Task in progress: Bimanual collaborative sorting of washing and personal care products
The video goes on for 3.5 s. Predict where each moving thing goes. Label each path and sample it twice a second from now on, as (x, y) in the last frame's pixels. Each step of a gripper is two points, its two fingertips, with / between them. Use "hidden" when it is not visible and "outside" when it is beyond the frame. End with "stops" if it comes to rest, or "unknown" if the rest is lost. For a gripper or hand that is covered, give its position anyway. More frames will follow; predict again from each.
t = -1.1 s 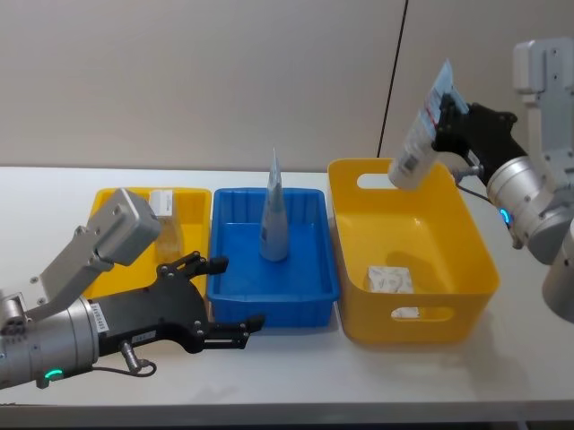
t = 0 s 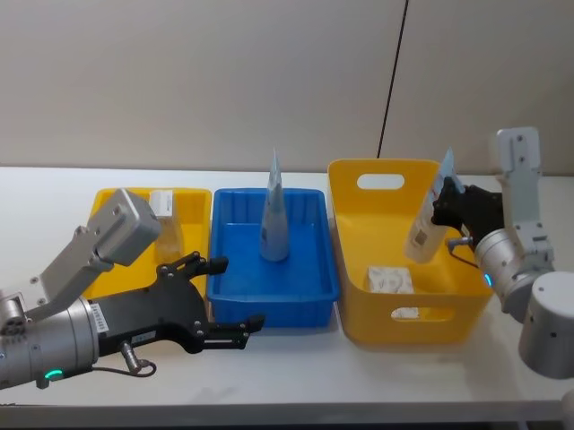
white and light blue tube: (434, 211) (441, 237) stops
robot's right gripper: (450, 179)/(452, 179) (437, 192)/(455, 189) (423, 197)/(467, 191) (409, 170)/(466, 161) (399, 124)/(458, 113) (372, 164)/(426, 143) (351, 231)/(398, 199) (344, 255)/(387, 219)

